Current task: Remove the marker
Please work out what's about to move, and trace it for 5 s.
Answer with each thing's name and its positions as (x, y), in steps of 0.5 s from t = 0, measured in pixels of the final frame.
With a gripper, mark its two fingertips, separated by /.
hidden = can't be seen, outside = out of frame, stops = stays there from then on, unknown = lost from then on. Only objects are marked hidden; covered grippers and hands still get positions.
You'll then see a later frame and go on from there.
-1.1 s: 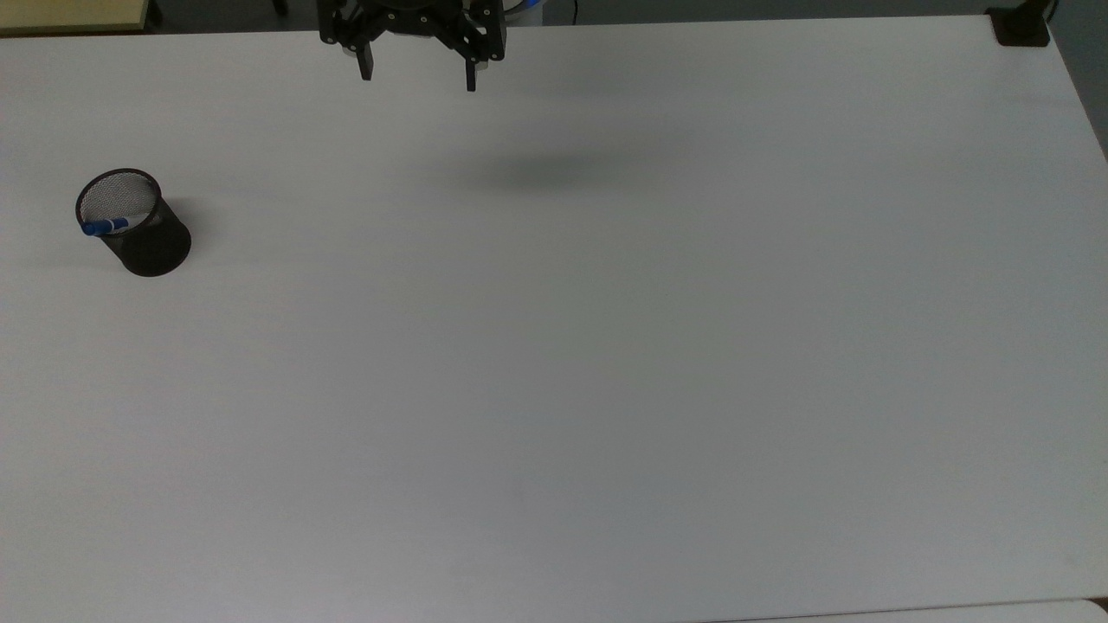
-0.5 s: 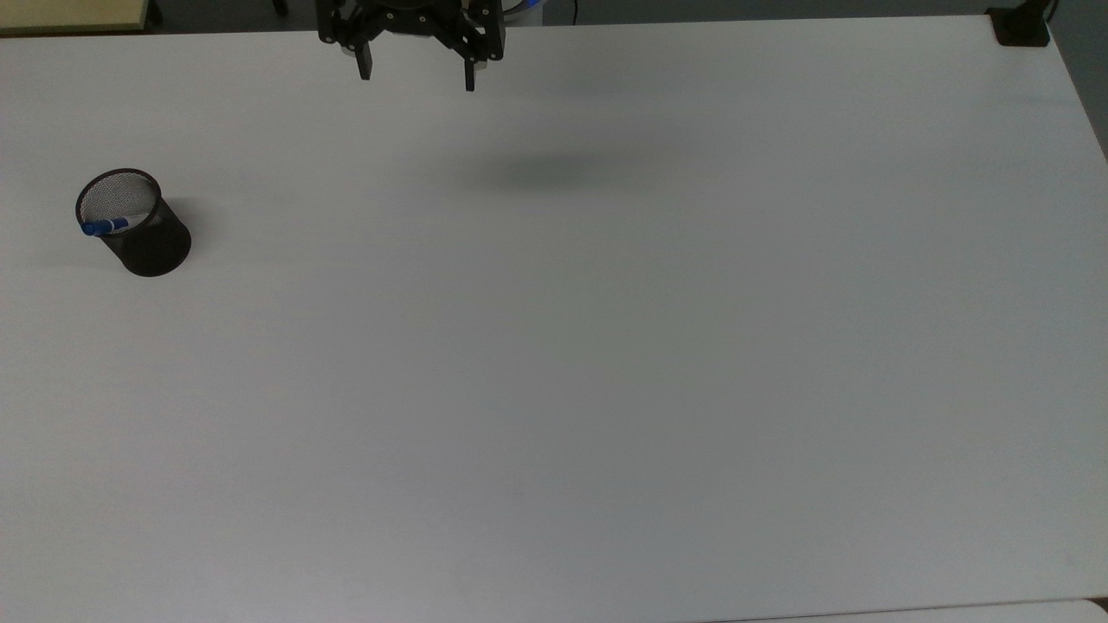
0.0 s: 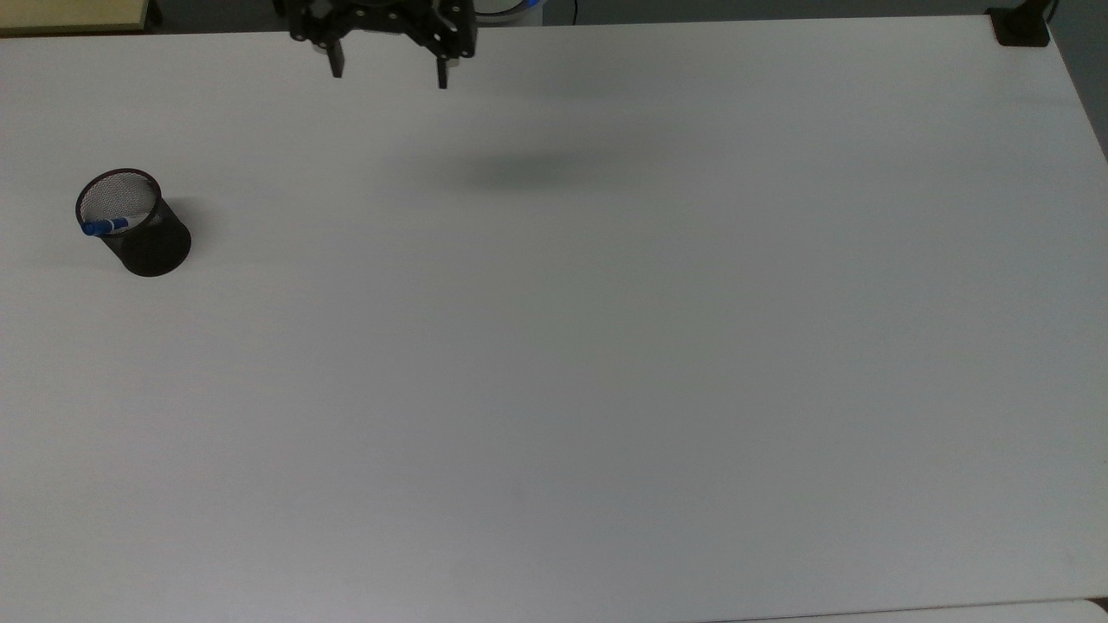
blue and white marker: (130, 223) (130, 223) (130, 223) (130, 223) (130, 223) (128, 223) (103, 208) (115, 188) (271, 182) (393, 176) hidden
gripper: (343, 70)/(438, 80) (225, 99)/(321, 109) (112, 148)/(202, 159) (69, 184)/(147, 199) (66, 224)/(121, 234) (88, 239)/(107, 243) (72, 235)/(91, 239) (45, 182)/(66, 186) (261, 206)/(282, 209) (396, 200)/(415, 202) (366, 219)/(383, 222)

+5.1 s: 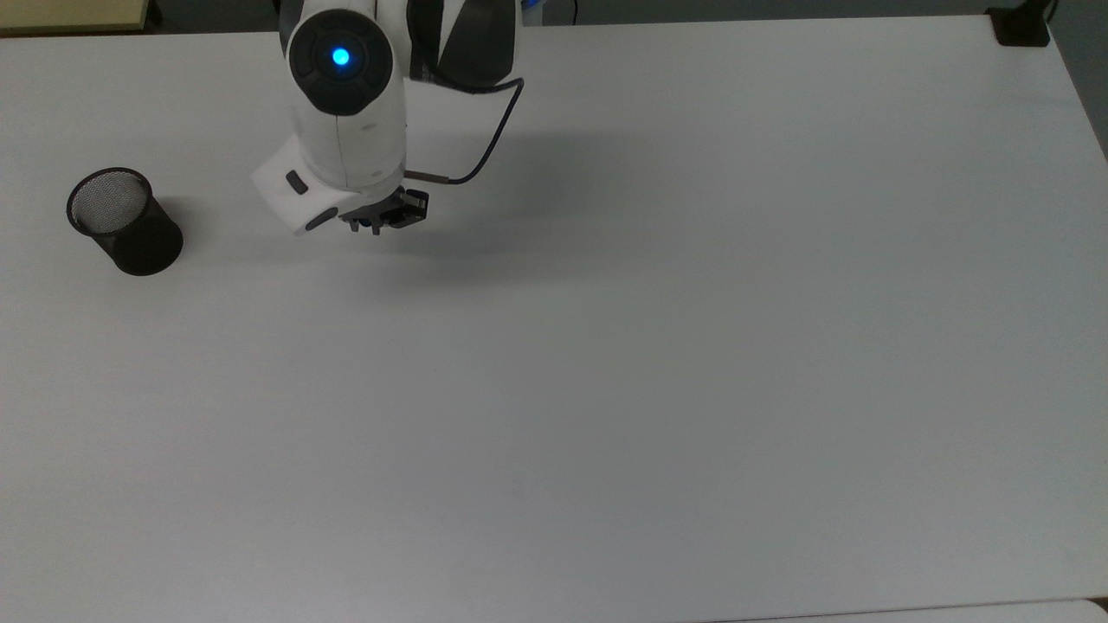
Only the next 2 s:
gripper: (358, 226)/(375, 228) (340, 240)/(377, 246) (313, 231)/(394, 243) (413, 122)/(506, 125) (393, 44)/(491, 49)

